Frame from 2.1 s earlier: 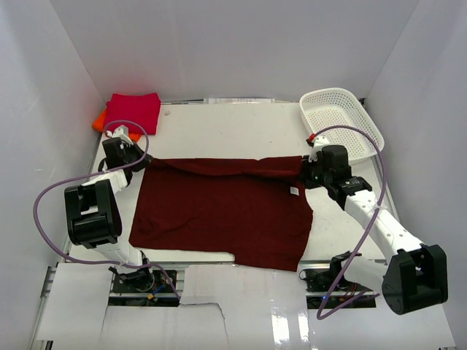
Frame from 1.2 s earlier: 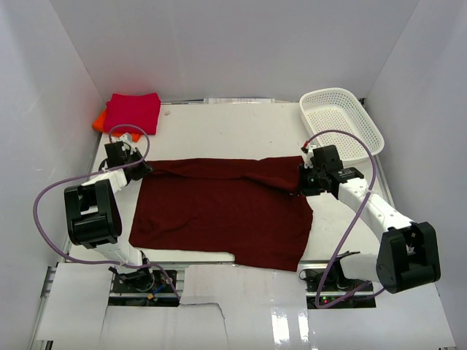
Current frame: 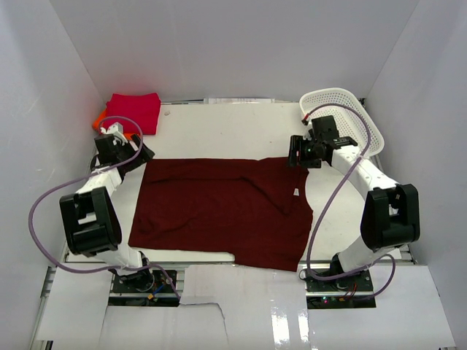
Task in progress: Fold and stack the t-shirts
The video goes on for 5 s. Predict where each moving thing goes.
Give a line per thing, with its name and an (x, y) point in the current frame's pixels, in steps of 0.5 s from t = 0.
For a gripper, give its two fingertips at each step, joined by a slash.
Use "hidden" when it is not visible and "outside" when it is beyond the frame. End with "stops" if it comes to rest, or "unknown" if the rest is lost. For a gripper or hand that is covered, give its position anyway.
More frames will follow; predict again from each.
dark red t-shirt: (225, 209) (225, 209) (225, 209) (225, 207) (225, 199) (225, 192) stops
white perforated basket: (341, 125) (341, 125) (341, 125) (341, 125) (341, 125) (344, 125) (351, 123) (359, 120) stops
robot's left gripper: (137, 161)/(153, 153) (148, 155)/(153, 153) (149, 156)/(154, 153) (153, 159)/(157, 156) (153, 153)/(156, 151) (151, 147)/(155, 145) (151, 147)/(155, 145) (152, 147)/(155, 145) (151, 148)/(155, 146) (168, 127)/(173, 126) (227, 137)/(230, 136)
robot's right gripper: (287, 165)/(301, 166) (290, 156)/(305, 159) (291, 160)/(300, 163) (295, 157)/(296, 157) (293, 150)/(293, 150) (288, 136)/(297, 137) (300, 122)/(310, 124) (309, 126)/(319, 127) (301, 125)/(310, 126) (273, 150)/(282, 150) (267, 157)/(274, 157)

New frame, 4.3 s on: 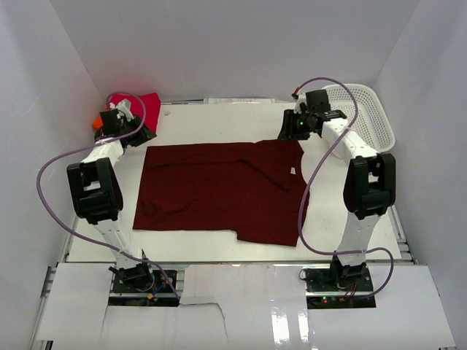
robot's left gripper: (152, 137)/(156, 135) (218, 130)/(221, 129) (242, 142)/(245, 142) (243, 152)/(246, 151) (242, 156)/(245, 155) (242, 156)/(245, 155) (242, 156)/(245, 156) (243, 157)/(246, 156) (242, 156)/(245, 156) (186, 129)/(189, 127) (186, 180)/(188, 179)
robot's right gripper: (279, 139)/(288, 139) (269, 155)/(277, 155) (263, 156)/(270, 156) (259, 155)/(265, 155) (261, 156)/(261, 156) (257, 163)/(257, 163) (251, 170)/(251, 170) (240, 175)/(243, 176) (249, 163)/(253, 163) (273, 183)/(282, 183) (279, 193)/(288, 194)

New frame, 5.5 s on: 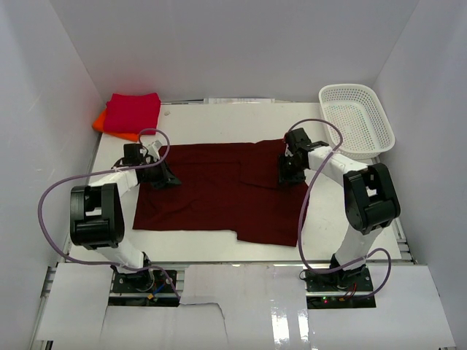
dark red t-shirt: (225, 190) (225, 190) (229, 178) (234, 165) (235, 159) stops
robot's left gripper: (180, 183)/(180, 182) (180, 186)/(180, 186) (185, 172)/(186, 172) (187, 158)/(188, 158) (184, 160)/(185, 160) (161, 144)/(163, 144) (151, 169)/(166, 168) (153, 178)/(163, 177) (157, 175)/(162, 175) (161, 177)/(161, 177) (154, 179)/(154, 179)
robot's right gripper: (280, 185)/(289, 185) (281, 183)/(291, 183) (281, 175)/(291, 175) (289, 156)/(298, 157) (287, 151)/(296, 153) stops

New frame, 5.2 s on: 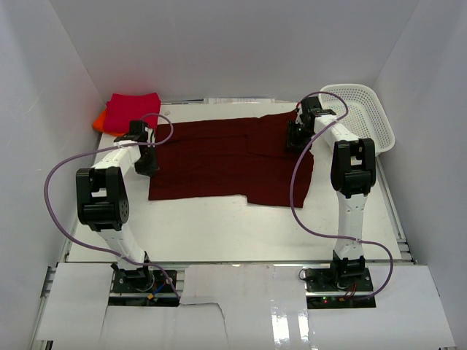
robot's left gripper: (151, 175)/(151, 175) (145, 173)/(153, 173) (143, 170)/(144, 170) (197, 160)/(198, 160) (242, 179)/(242, 179) (250, 186)/(251, 186) (251, 185)/(251, 185) (250, 187)/(251, 187) (252, 189)/(253, 189) stops
robot's right gripper: (286, 151)/(295, 153) (285, 151)/(295, 153) (289, 150)/(299, 151) (295, 174)/(306, 177) (295, 200)/(306, 203) (293, 206)/(302, 210) (294, 204)/(294, 204) (285, 193)/(285, 193) (290, 180)/(290, 180) (296, 159)/(297, 163) (306, 133)/(317, 147)

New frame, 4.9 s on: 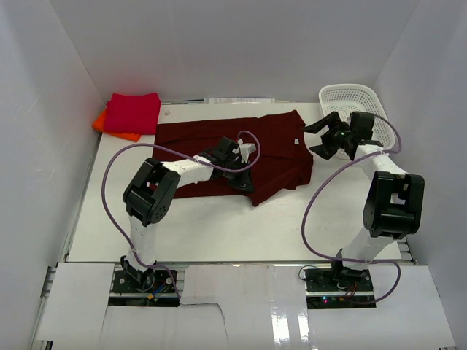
robot's left gripper: (253, 190)/(254, 190) (252, 190)/(253, 190) (252, 188)/(253, 188) (250, 190)/(251, 190) (250, 190)/(251, 190) (250, 190)/(251, 190) (249, 191)/(250, 191) (249, 190)/(250, 190) (238, 185)/(238, 185) (170, 169)/(172, 168) (142, 200)/(157, 185)
robot's right gripper: (303, 130)/(310, 147) (302, 157)/(318, 160) (296, 200)/(306, 201) (293, 196)/(302, 197) (293, 190)/(300, 191) (288, 184)/(295, 185) (291, 184)/(293, 184) (291, 187)/(291, 187) (289, 206)/(289, 206) (290, 209)/(290, 209) (291, 210)/(291, 210)

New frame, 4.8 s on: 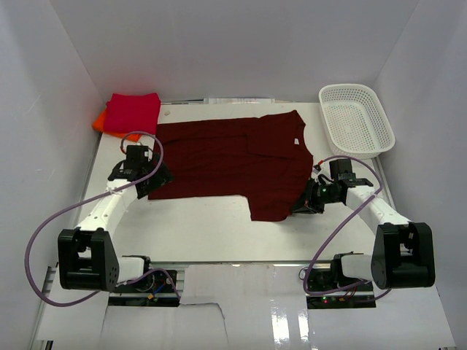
dark red t-shirt: (234, 161) (234, 161) (234, 161) (234, 161) (234, 161) (234, 160) (234, 159) (233, 158) (233, 152) (232, 148) (231, 145)
robot's left gripper: (150, 190)/(169, 179) (145, 209)/(157, 194) (148, 209)/(158, 194) (149, 203)/(157, 190) (153, 194)/(153, 194) (153, 193)/(153, 193) (152, 189)/(152, 189) (154, 184)/(154, 184) (151, 173)/(151, 173) (152, 168)/(152, 168) (151, 161)/(151, 161)
robot's right gripper: (290, 210)/(290, 210) (291, 209)/(291, 209) (292, 208)/(292, 208) (292, 209)/(292, 209) (292, 209)/(292, 209) (292, 203)/(292, 203) (293, 195)/(293, 195) (292, 181)/(292, 181) (292, 159)/(292, 159) (292, 140)/(292, 140) (290, 125)/(290, 125)

